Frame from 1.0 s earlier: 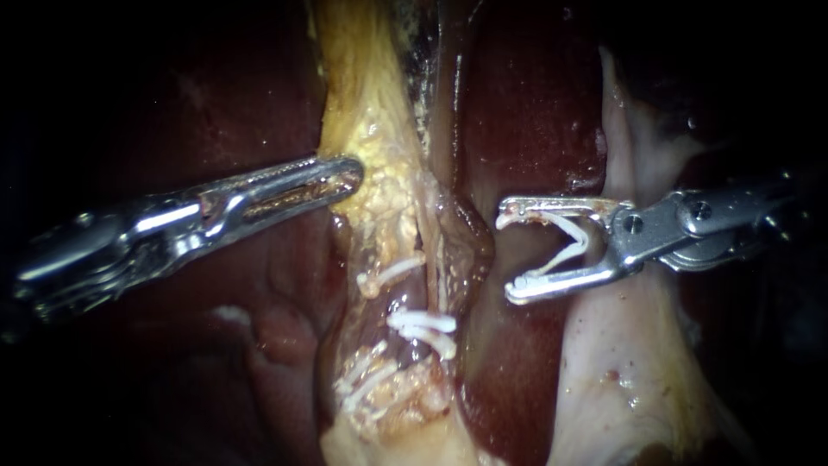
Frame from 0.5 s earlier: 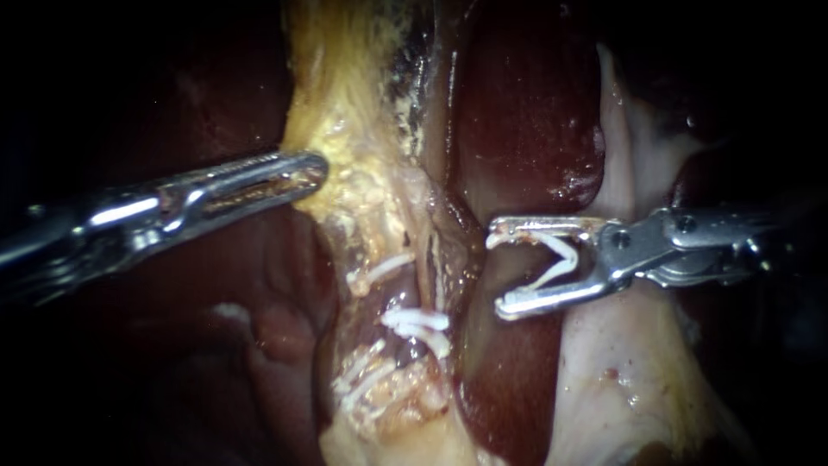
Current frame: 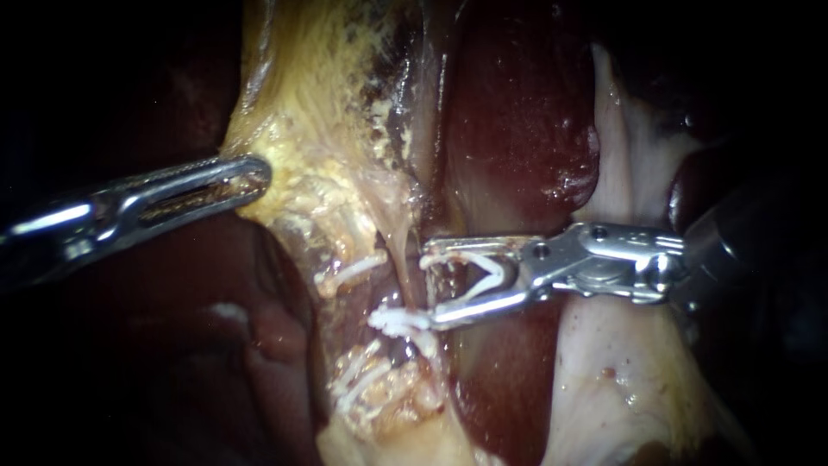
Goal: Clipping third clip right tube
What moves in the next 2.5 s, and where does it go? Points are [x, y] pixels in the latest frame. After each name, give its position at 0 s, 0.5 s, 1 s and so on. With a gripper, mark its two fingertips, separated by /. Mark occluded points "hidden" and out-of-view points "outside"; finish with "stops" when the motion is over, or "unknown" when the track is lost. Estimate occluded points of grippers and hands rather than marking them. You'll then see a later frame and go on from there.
white surgical clip: [470, 276] [444, 282] [419, 289] [403, 290] [392, 288] [384, 286]
right gripper: [423, 250]/[428, 320] [400, 258]/[406, 321] [377, 266]/[383, 322] [361, 273]/[367, 316] [351, 280]/[355, 306] [343, 286]/[345, 298]

